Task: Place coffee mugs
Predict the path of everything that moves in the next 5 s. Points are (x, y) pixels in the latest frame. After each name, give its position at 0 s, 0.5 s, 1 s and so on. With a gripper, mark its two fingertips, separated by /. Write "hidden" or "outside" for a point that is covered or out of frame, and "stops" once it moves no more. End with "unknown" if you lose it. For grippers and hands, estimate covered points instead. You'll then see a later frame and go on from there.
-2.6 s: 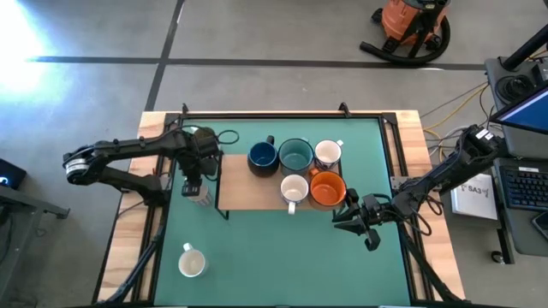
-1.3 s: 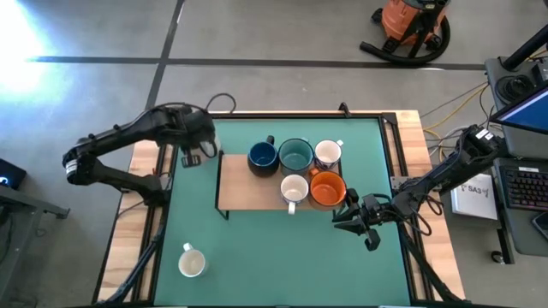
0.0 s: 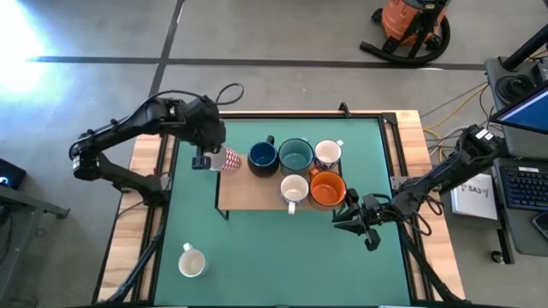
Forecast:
robot's left gripper: (221, 146)/(221, 146) (224, 147)/(224, 148) (226, 148)/(226, 149) (227, 147)/(227, 149) (232, 146)/(232, 148) (229, 140)/(229, 143) (205, 139)/(206, 143) (197, 146)/(198, 149) (197, 146)/(198, 149) (200, 146)/(201, 149) (202, 149)/(202, 149)

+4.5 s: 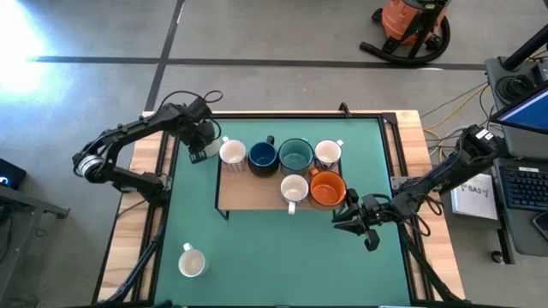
white mug with olive interior: (205, 143) (201, 141) hidden hidden (226, 81) (231, 119) (238, 166) (242, 205) (245, 226) (250, 234) hidden
robot's left gripper: (200, 146)/(201, 149) (202, 149)/(202, 149) (201, 138)/(201, 138) (197, 93)/(197, 93) (221, 89)/(221, 90) (248, 139)/(248, 139) (248, 182)/(248, 183) (238, 217)/(239, 217) (245, 238)/(246, 239) (259, 248)/(259, 249) (260, 255)/(261, 255)

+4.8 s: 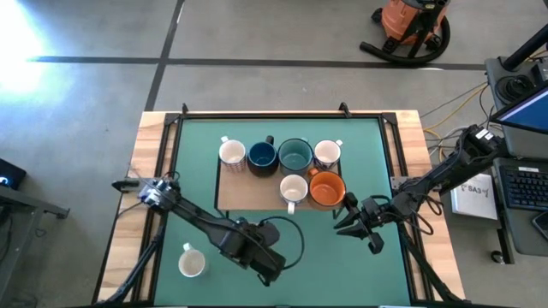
robot's left gripper: (261, 251)/(261, 252) (259, 258)/(259, 258) (264, 263)/(266, 264) (263, 260)/(267, 264) (252, 258)/(251, 266) (246, 261)/(244, 268) (253, 268)/(252, 269) (253, 265)/(253, 265) (258, 245)/(258, 246) (264, 219)/(264, 219) (262, 210)/(262, 210)

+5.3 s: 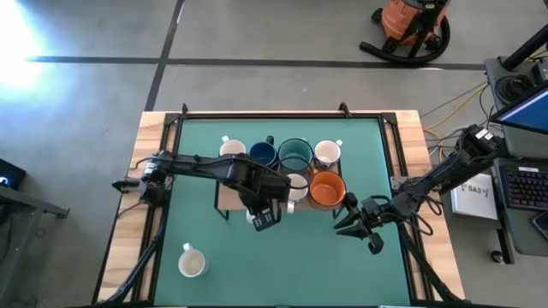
robot's left gripper: (260, 206)/(260, 207) (263, 202)/(263, 204) (266, 199)/(267, 203) (257, 204)/(257, 208) (246, 203)/(245, 207) (247, 196)/(246, 200) (246, 195)/(245, 199) (254, 196)/(253, 200) (259, 198)/(258, 202) (263, 201)/(261, 204) (265, 200)/(263, 204)

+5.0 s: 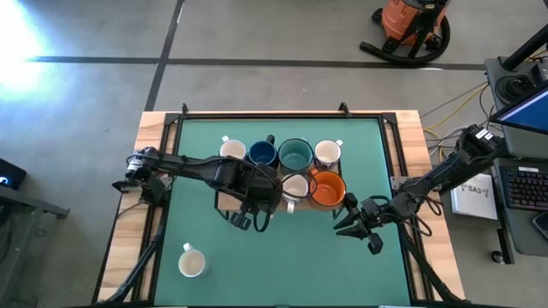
plain white mug: (193, 262) (193, 262) (193, 262) (193, 262) (193, 262) (193, 262) hidden hidden hidden (228, 257) (234, 256)
robot's left gripper: (265, 200)/(263, 204) (265, 195)/(264, 198) (259, 200)/(258, 204) (237, 230)/(239, 238) (211, 273)/(213, 281) (193, 280)/(195, 288) (194, 272)/(195, 277) (214, 278)/(214, 278) (240, 263)/(240, 263) (243, 257)/(244, 257) (249, 256)/(252, 256)

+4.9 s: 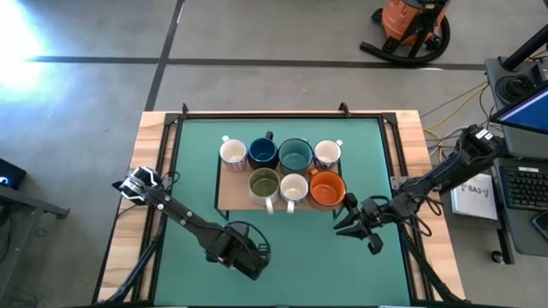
plain white mug: (233, 256) (235, 256) (235, 256) (235, 256) (236, 256) (239, 245) (240, 224) (235, 211) (233, 200) (233, 192) (233, 189)
robot's left gripper: (247, 255)/(250, 255) (249, 259)/(253, 268) (234, 260)/(230, 270) (233, 266)/(231, 271) (233, 270)/(233, 270) (236, 255)/(236, 255) (245, 233)/(245, 233) (241, 221)/(241, 221) (232, 205)/(232, 205) (235, 196)/(235, 196) (233, 200)/(234, 201)

